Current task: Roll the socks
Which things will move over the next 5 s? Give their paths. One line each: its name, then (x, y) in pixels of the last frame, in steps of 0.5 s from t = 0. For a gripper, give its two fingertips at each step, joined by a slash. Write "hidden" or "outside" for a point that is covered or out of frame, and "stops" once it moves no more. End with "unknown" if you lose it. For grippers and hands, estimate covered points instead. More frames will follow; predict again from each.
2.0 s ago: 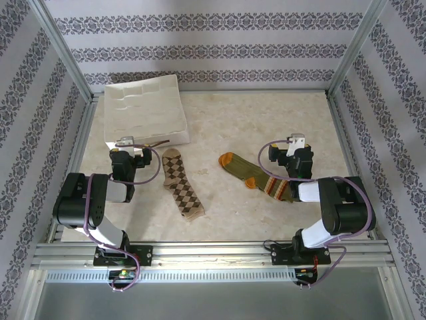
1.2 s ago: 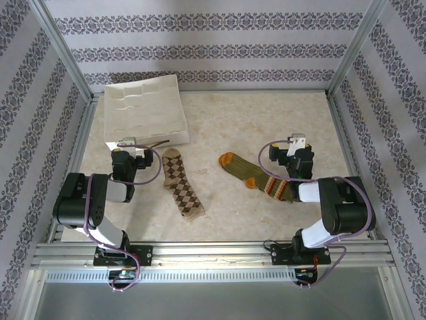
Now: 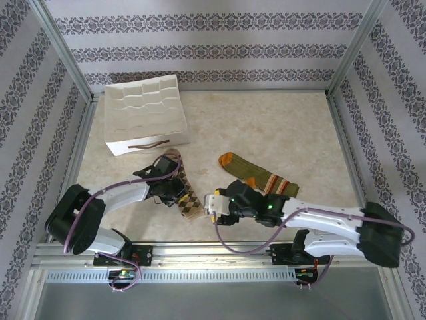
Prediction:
brown argyle sock: (180, 185) (180, 185) (190, 184) (200, 183) (196, 179) (195, 179) stops
robot's left gripper: (185, 197)/(186, 195) (186, 200)/(187, 200) (188, 198)/(188, 198) (199, 200)/(199, 200) (186, 196)/(195, 191) (177, 201)/(183, 197) (180, 206)/(185, 201) (178, 206)/(182, 200) (180, 204)/(184, 197) (182, 203)/(183, 202) (181, 201)/(182, 201)
robot's right gripper: (213, 215)/(215, 197) (201, 216)/(199, 204) (201, 218)/(200, 213) (200, 220)/(200, 220) (202, 215)/(202, 215) (197, 206)/(197, 206) (195, 203)/(195, 203) (194, 201)/(194, 201) (193, 201)/(193, 201) (193, 204)/(196, 199) (195, 214)/(194, 199)

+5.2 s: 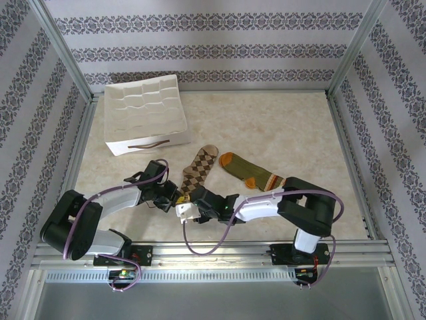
robot's left gripper: (182, 201)/(182, 200) (178, 201)/(180, 197) (167, 202)/(172, 190) (174, 204)/(178, 193) (181, 204)/(186, 193) (186, 198)/(186, 198) (180, 206)/(180, 206) (180, 206)/(180, 206) (174, 204)/(179, 195) (176, 199)/(180, 188) (183, 197)/(187, 189)
robot's right gripper: (192, 211)/(191, 198) (188, 199)/(188, 199) (190, 199)/(190, 199) (187, 197)/(187, 197) (189, 197)/(189, 197) (192, 200)/(194, 196) (189, 215)/(190, 200) (188, 208)/(188, 204) (191, 201)/(191, 201) (195, 197)/(195, 197) (196, 194)/(196, 194)

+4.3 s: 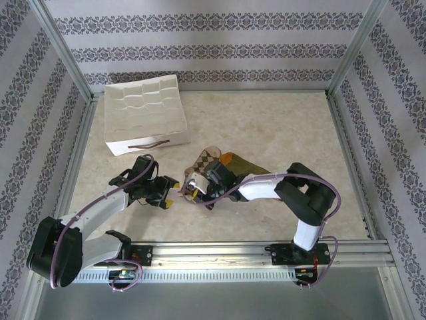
brown argyle sock: (198, 173) (199, 172) (200, 171) (200, 172) (200, 173) (199, 172) (198, 172) (199, 171) (200, 173) (195, 181) (193, 181)
robot's left gripper: (172, 200)/(178, 188) (182, 197)/(186, 189) (186, 195)/(188, 190) (186, 194)/(187, 193) (186, 194)/(186, 193) (176, 196)/(183, 184) (174, 198)/(179, 185) (182, 196)/(186, 185) (188, 192)/(188, 192) (179, 204)/(179, 203) (178, 202)/(178, 202)
robot's right gripper: (194, 199)/(194, 199) (195, 195)/(195, 195) (196, 194)/(196, 194) (200, 206)/(204, 194) (192, 203)/(193, 194) (191, 195)/(191, 195) (192, 194)/(192, 194) (192, 190)/(192, 190) (194, 195)/(196, 192) (188, 214)/(189, 201) (185, 204)/(185, 204)

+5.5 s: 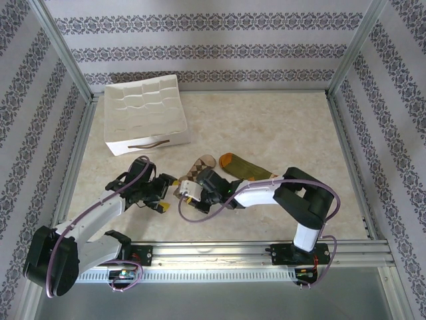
brown argyle sock: (194, 177) (198, 176) (201, 175) (198, 180) (193, 186) (195, 180) (197, 180) (199, 179) (199, 185) (194, 187) (193, 184)
robot's left gripper: (169, 203)/(176, 185) (179, 199)/(184, 186) (188, 190)/(189, 188) (179, 201)/(179, 201) (178, 204)/(178, 204) (173, 205)/(180, 192) (174, 197)/(179, 184) (182, 197)/(187, 186) (187, 193)/(187, 193) (181, 201)/(181, 200) (180, 200)/(181, 199)
robot's right gripper: (190, 200)/(190, 200) (193, 192)/(193, 192) (194, 192)/(194, 192) (195, 212)/(198, 200) (182, 213)/(182, 202) (187, 202)/(187, 201) (192, 196)/(192, 196) (193, 193)/(193, 193) (194, 195)/(196, 192) (187, 214)/(189, 201) (187, 201)/(187, 201)

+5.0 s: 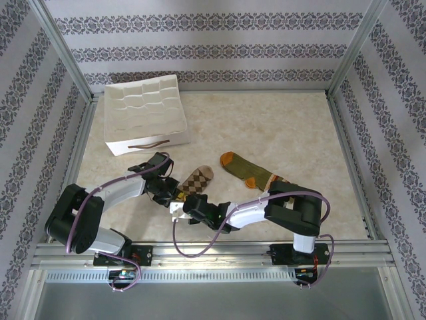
robot's left gripper: (180, 199)/(181, 199) (171, 196)/(178, 180) (178, 195)/(185, 183) (185, 196)/(189, 190) (177, 202)/(177, 201) (178, 201)/(178, 200) (173, 203)/(180, 191) (168, 196)/(176, 180) (180, 196)/(187, 185) (186, 193)/(191, 186) (182, 200)/(185, 196)
robot's right gripper: (187, 201)/(187, 201) (191, 199)/(191, 199) (194, 196)/(194, 196) (194, 194)/(194, 194) (196, 204)/(199, 194) (183, 210)/(185, 198) (185, 199)/(185, 199) (191, 195)/(191, 195) (195, 191)/(195, 191) (196, 189)/(196, 189) (194, 202)/(199, 190)

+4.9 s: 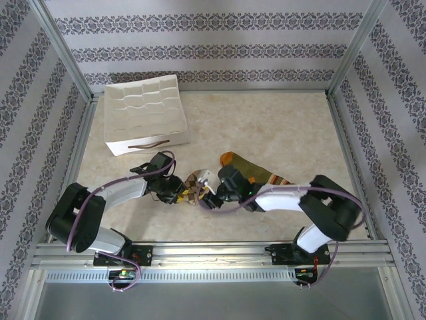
robot's left gripper: (183, 198)/(186, 194) (182, 200)/(185, 196) (177, 202)/(186, 189) (173, 194)/(181, 176) (183, 194)/(191, 179) (192, 187)/(194, 186) (183, 200)/(184, 199) (183, 201)/(184, 199) (174, 199)/(186, 181) (177, 195)/(186, 181) (185, 193)/(195, 181)
robot's right gripper: (198, 198)/(203, 189) (186, 204)/(190, 192) (189, 197)/(189, 197) (193, 193)/(193, 193) (197, 188)/(197, 188) (198, 186)/(198, 186) (194, 212)/(198, 200) (186, 206)/(188, 198) (191, 195)/(191, 195) (196, 189)/(196, 189) (201, 185)/(201, 185)

